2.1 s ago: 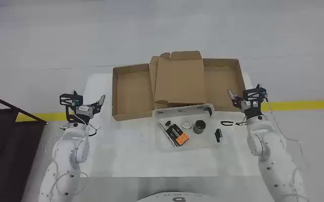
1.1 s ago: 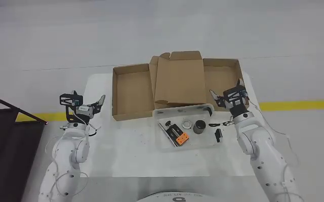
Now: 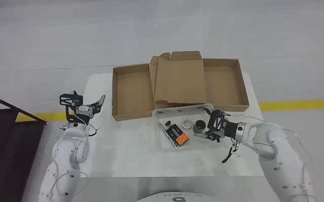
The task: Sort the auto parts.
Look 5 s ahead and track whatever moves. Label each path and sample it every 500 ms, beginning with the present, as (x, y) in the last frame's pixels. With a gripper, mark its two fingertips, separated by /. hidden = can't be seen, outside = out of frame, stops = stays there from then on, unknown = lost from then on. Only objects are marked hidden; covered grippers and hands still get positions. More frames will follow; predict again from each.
dark metal cylinder: (199, 127) (199, 127) (199, 127) (199, 127) (199, 127) (200, 122) (202, 116) (208, 107) (225, 88) (231, 86) (230, 87)
robot's right gripper: (194, 137)/(205, 108) (198, 132)/(207, 111) (198, 126)/(204, 113) (198, 126)/(204, 114) (196, 126)/(201, 114) (196, 121)/(197, 120) (196, 121)/(197, 120) (215, 102)/(215, 102) (233, 84)/(233, 84) (234, 83)/(235, 83) (228, 84)/(237, 85)

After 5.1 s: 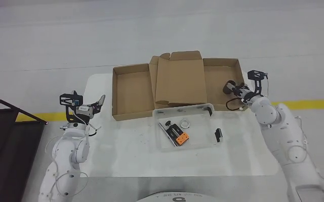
robot's right gripper: (226, 83)/(239, 85) (217, 101)/(231, 85) (215, 102)/(229, 86) (195, 125)/(206, 98) (187, 135)/(194, 106) (184, 133)/(186, 118) (183, 129)/(188, 112) (182, 127)/(186, 114) (182, 125)/(186, 114) (183, 119)/(184, 119) (179, 118)/(180, 118)

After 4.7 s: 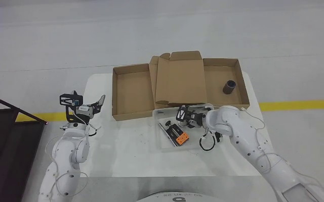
silver metal ring: (183, 123) (182, 120) (185, 120) (202, 104) (220, 84) (221, 81) (216, 84) (214, 87) (211, 90) stops
robot's left gripper: (72, 92)/(106, 96) (73, 92)/(106, 96) (73, 92)/(106, 96) (73, 92)/(106, 96) (73, 92)/(106, 96) (73, 92)/(106, 96) (72, 92)/(106, 96) (72, 92)/(106, 96) (103, 88)/(134, 102) (122, 93)/(149, 116) (159, 111)/(176, 141)
robot's right gripper: (181, 119)/(181, 119) (181, 117)/(181, 116) (185, 116)/(185, 116) (198, 99)/(198, 99) (226, 76)/(226, 76) (227, 74)/(228, 74) (221, 73)/(232, 71) (219, 83)/(230, 71) stops

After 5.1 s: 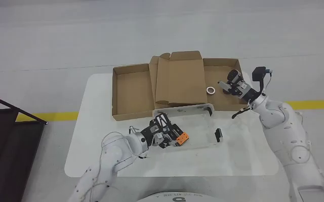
black and orange part: (177, 134) (177, 134) (177, 134) (177, 134) (177, 133) (176, 131) (175, 130) (175, 128) (176, 126) (173, 120) (156, 106)
silver metal rod: (168, 135) (168, 135) hidden (168, 135) (168, 137) (168, 137) (169, 137) (168, 136) (168, 135) (170, 133) (175, 130)
robot's left gripper: (163, 112)/(179, 141) (172, 115)/(186, 143) (168, 113)/(181, 140) (171, 113)/(186, 141) (178, 117)/(189, 145) (174, 112)/(185, 139) (178, 118)/(188, 141) (182, 124)/(187, 137) (183, 126)/(185, 130) (185, 123)/(187, 129) (158, 102)/(162, 107)

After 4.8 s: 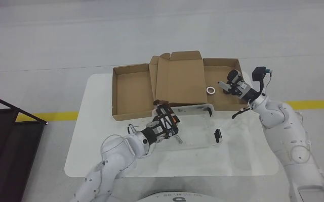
black and orange part: (167, 114) (140, 93) (139, 92) (142, 96) stops
robot's left gripper: (173, 115)/(176, 120) (145, 90)/(149, 94) (143, 87)/(146, 91) (132, 81)/(148, 97) (138, 83)/(160, 108) (154, 102)/(163, 134) (167, 110)/(168, 139) (178, 121)/(172, 137) (181, 118)/(175, 139) (180, 123)/(174, 142) (179, 123)/(175, 138)

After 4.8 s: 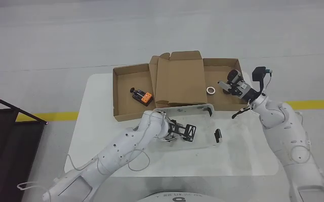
silver metal rod: (176, 129) (176, 129) (176, 129) (176, 129) hidden hidden (154, 110) (137, 101) (133, 96) (134, 98) (134, 99)
robot's left gripper: (180, 123)/(175, 140) (178, 122)/(176, 135) (179, 125)/(177, 136) (179, 125)/(177, 135) (182, 127)/(182, 127) (185, 125)/(185, 126) (172, 113)/(172, 114) (134, 97)/(135, 98) (134, 93)/(135, 93) (127, 82)/(141, 101) (127, 80)/(144, 101)

